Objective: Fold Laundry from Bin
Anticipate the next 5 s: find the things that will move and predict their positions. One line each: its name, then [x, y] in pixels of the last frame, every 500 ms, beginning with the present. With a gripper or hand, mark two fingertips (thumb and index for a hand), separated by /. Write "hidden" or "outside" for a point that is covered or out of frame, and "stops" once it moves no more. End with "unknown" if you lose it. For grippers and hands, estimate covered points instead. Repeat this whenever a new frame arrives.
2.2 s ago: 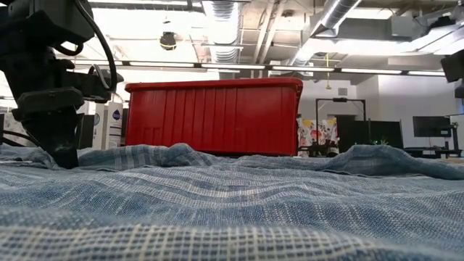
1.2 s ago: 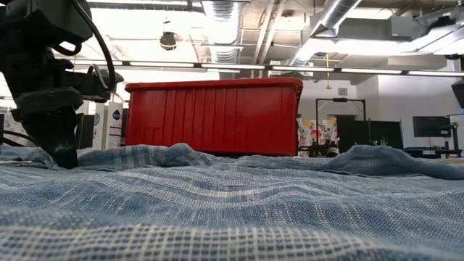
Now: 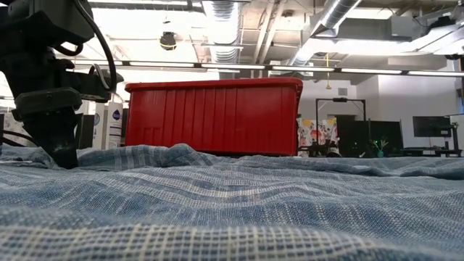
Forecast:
blue plaid shirt: [232, 199] [232, 199] [232, 199] [232, 199] [232, 199] [231, 199] [228, 194] [223, 187] [223, 187] [223, 192] [223, 196]
robot's left gripper: [59, 175]/[60, 180] [58, 175]/[59, 181] [57, 175]/[57, 181] [58, 175]/[54, 182] [55, 175]/[51, 182] [63, 178]/[64, 181] [92, 169]/[97, 176] [115, 129]/[121, 126] [123, 125]/[135, 121] [124, 170]/[131, 170] [120, 144]/[128, 145]
robot's right gripper: outside [461, 139]/[461, 139] [460, 169]/[460, 169] outside [430, 161]/[430, 161] [432, 188]/[432, 188] [397, 181]/[398, 181] [373, 165]/[374, 164] [355, 163]/[357, 162] [354, 163]/[356, 162] [344, 160]/[346, 160]

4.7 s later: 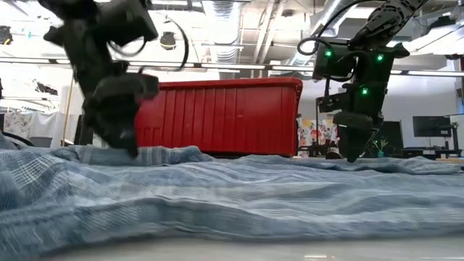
robot's left gripper: [132, 157]/[139, 154] [140, 125]/[152, 122] [148, 152]/[156, 150] [172, 113]/[177, 111] [162, 135]/[163, 135] [170, 120]/[170, 120] [161, 148]/[161, 148] [143, 159]/[143, 159] [147, 135]/[147, 135] [126, 137]/[126, 137] [111, 171]/[111, 171]
robot's right gripper: [353, 163]/[355, 162] [343, 160]/[345, 159] [341, 160]/[343, 159] [341, 159]/[343, 159] [341, 159]/[343, 159] [341, 159]/[343, 159] [341, 160]/[343, 159] [341, 160]/[343, 159] [337, 159]/[338, 159] [331, 158]/[331, 159] [354, 179]/[354, 179]

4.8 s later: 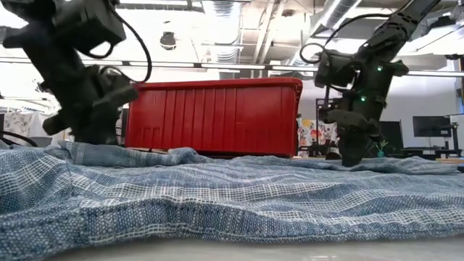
blue plaid shirt: [223, 196] [220, 186] [218, 179] stops
robot's left gripper: [119, 159]/[119, 159] [120, 172]/[120, 172] [148, 139]/[148, 139] [164, 26]/[164, 25] outside outside stops
robot's right gripper: [350, 175]/[351, 175] [347, 176]/[348, 176] [335, 159]/[336, 160] [361, 91]/[359, 95] outside outside outside outside outside outside outside

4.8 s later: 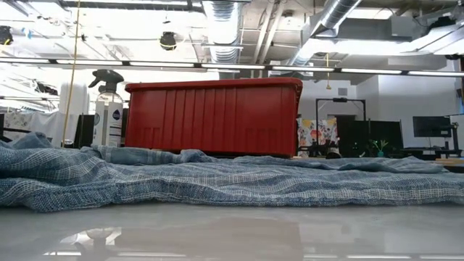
blue plaid shirt: [218, 179] [218, 179] [218, 180] [215, 179] [201, 169] [203, 153] [210, 142] [208, 145] [207, 147] [211, 150] [216, 153]
robot's left gripper: outside outside outside outside [54, 8]/[54, 8] [117, 23]/[117, 23] [166, 10]/[166, 10] [150, 52]/[150, 52] [143, 59]/[143, 59] [144, 59]/[144, 59] [127, 82]/[127, 82]
robot's right gripper: outside outside outside outside outside outside outside [439, 99]/[439, 99] [442, 114]/[442, 114] [430, 121]/[430, 121] [423, 124]/[422, 122]

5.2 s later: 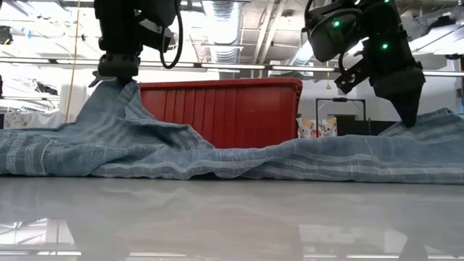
blue plaid shirt: [218, 154] [210, 156] [221, 162] stops
robot's left gripper: [126, 84]/[126, 84] [143, 76]/[142, 78] [140, 67]/[140, 71] [62, 8]/outside [9, 64]/[6, 60] outside outside outside outside outside outside
robot's right gripper: [422, 125]/[421, 122] [421, 127]/[419, 121] [401, 122]/[395, 123] outside/[458, 110] outside outside outside/[450, 102] [432, 162]/[431, 161] [448, 185]/[448, 184] outside outside

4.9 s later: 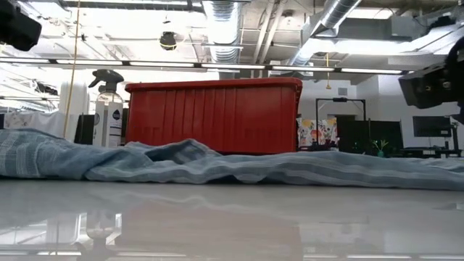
blue plaid shirt: [221, 165] [221, 165] [221, 165] [221, 165] [221, 165] [219, 165] [206, 162] [200, 155] [217, 166] [223, 169] [223, 169]
human hand: outside outside outside outside outside outside [438, 125]/[430, 130] [402, 124]/[393, 128] [362, 122]/[352, 128] [318, 118]/[311, 123] [296, 117]/[290, 121]
robot's left gripper: outside outside outside outside outside outside outside outside outside [48, 67]/[44, 58] outside
robot's right gripper: outside outside outside outside outside outside outside outside outside [427, 77]/[417, 83] [228, 67]/[229, 76]

